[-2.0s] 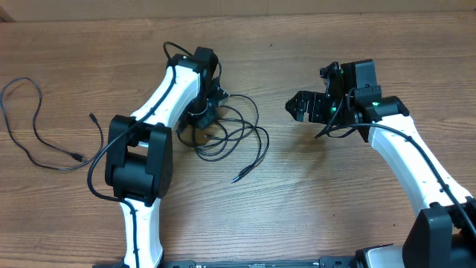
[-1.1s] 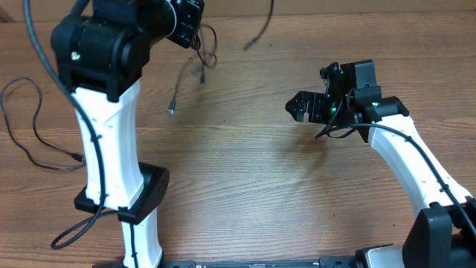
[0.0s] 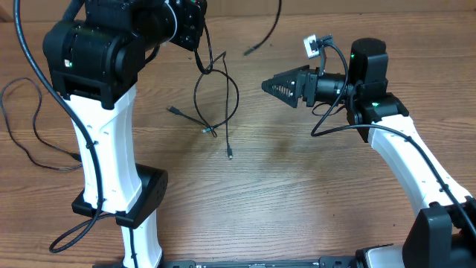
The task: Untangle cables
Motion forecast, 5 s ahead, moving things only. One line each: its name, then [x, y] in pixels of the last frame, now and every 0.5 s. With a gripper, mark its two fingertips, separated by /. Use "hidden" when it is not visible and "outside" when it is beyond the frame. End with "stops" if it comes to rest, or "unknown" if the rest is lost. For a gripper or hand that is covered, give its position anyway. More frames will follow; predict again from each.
long black cable: [219, 71] [221, 70] [223, 69] [226, 69] [229, 68] [231, 67] [232, 66] [248, 65] [276, 62] [297, 58] [277, 90]
short black USB cable: [210, 104] [211, 104] [212, 104] [212, 105] [214, 107] [216, 109] [216, 108] [220, 106] [229, 106] [238, 108] [237, 117]
robot's left gripper: [208, 10]/[208, 10] [209, 10]/[209, 10] [209, 10]/[209, 10] [209, 28]/[209, 28] [220, 32]/[220, 32] [230, 36]/[231, 36] [216, 32]/[216, 32] [214, 45]/[214, 45] [216, 57]/[216, 57] [228, 70]/[228, 70] [251, 80]/[251, 80]
robot's right gripper: [264, 86]/[273, 78] [266, 98]/[265, 84] [247, 112]/[244, 92] [235, 103]/[237, 78] [234, 86]/[238, 60] [236, 72]/[236, 72] [240, 67]/[240, 67] [269, 46]/[269, 46] [339, 25]/[339, 25] [387, 3]/[387, 3] [389, 22]/[399, 19]

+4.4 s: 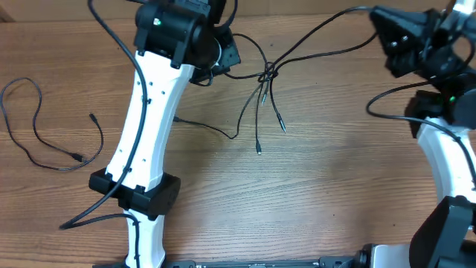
long black cable: [294, 58] [286, 80] [264, 107] [275, 96] [275, 93] [273, 92] [272, 90] [272, 88] [273, 86] [271, 85] [266, 86]
short black USB cable: [236, 108] [239, 114] [235, 123] [237, 123] [238, 123] [238, 123] [239, 122] [239, 121] [239, 123] [239, 124] [239, 115]
robot's left gripper: [224, 68]/[224, 68] [247, 79]/[248, 79] [261, 79]/[261, 79] [269, 64]/[269, 64] [267, 64]/[267, 63] [266, 63]/[266, 63] [266, 62]/[266, 62] [261, 64]/[262, 64] [257, 65]/[257, 65] [255, 67]/[255, 67] [278, 46]/[278, 46]
robot's right gripper: [376, 9]/[376, 9] [394, 16]/[398, 14] [374, 43]/[383, 44] [328, 77]/[333, 81] [280, 104]/[288, 105] [269, 114]/[277, 115] [267, 118]/[267, 118] [273, 111]/[273, 111] [277, 80]/[277, 80] [301, 71]/[317, 72] [308, 76]/[332, 83]

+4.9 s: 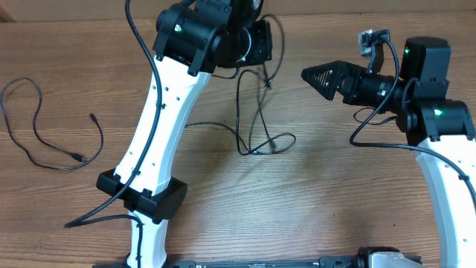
long black cable: [262, 89] [283, 71] [245, 60] [220, 54] [172, 57] [132, 59] [91, 82] [50, 133] [52, 147] [51, 156] [46, 173]
short black USB cable: [238, 123] [245, 83] [237, 91] [231, 106] [231, 119] stops
robot's left gripper: [271, 51]/[271, 51] outside outside outside outside outside [0, 17]/[0, 17] outside outside outside outside/[22, 84]
robot's right gripper: [305, 75]/[327, 80] [323, 79]/[353, 90] [321, 84]/[352, 96] stops

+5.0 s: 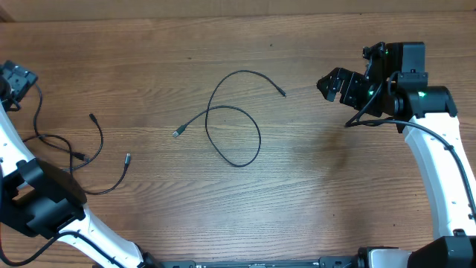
short black USB cable: [231, 119] [231, 119] [231, 119] [231, 119] [231, 119] [232, 119] [234, 115] [226, 96] [167, 86] [93, 89] [39, 118]
robot's left gripper: outside/[22, 84] [80, 76]/[119, 65] [168, 91]/[205, 90] [209, 136]/[243, 134] [212, 159]/[243, 151] [227, 157]/[233, 155] [226, 156]/[226, 156] [217, 88]/[217, 88] [139, 47]/[139, 47] [38, 61]/[38, 61] outside
robot's right gripper: [320, 85]/[351, 96] [320, 85]/[351, 96] [344, 82]/[374, 97] [359, 82]/[389, 99] [359, 83]/[389, 100] [358, 84]/[388, 100] [358, 84]/[388, 101] [358, 85]/[388, 102] stops

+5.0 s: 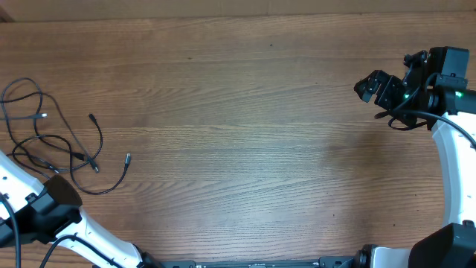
short black USB cable: [39, 118] [37, 128] [39, 127] [42, 130] [37, 144] stops
robot's left gripper: outside outside outside outside/[3, 116] outside/[11, 109] outside/[21, 80] [92, 51]/[138, 43] [196, 63]/[239, 75] [211, 67]/[253, 82] [211, 67]/[253, 82] [213, 64]/[256, 78]

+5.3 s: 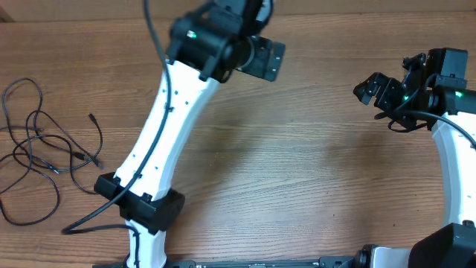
robot's left gripper: [237, 50]/[278, 64] [234, 78]/[271, 93] [192, 96]/[232, 111] [142, 102]/[186, 111] [117, 128]/[164, 132] [120, 150]/[163, 152] [121, 157]/[162, 157] stops
robot's right gripper: [356, 91]/[386, 108] [356, 91]/[386, 108] [356, 91]/[386, 108] [356, 91]/[386, 108] [356, 91]/[386, 108] [356, 91]/[386, 108] [356, 91]/[386, 108] [356, 91]/[386, 108] [356, 91]/[386, 108] [356, 90]/[386, 108] [374, 46]/[412, 54]

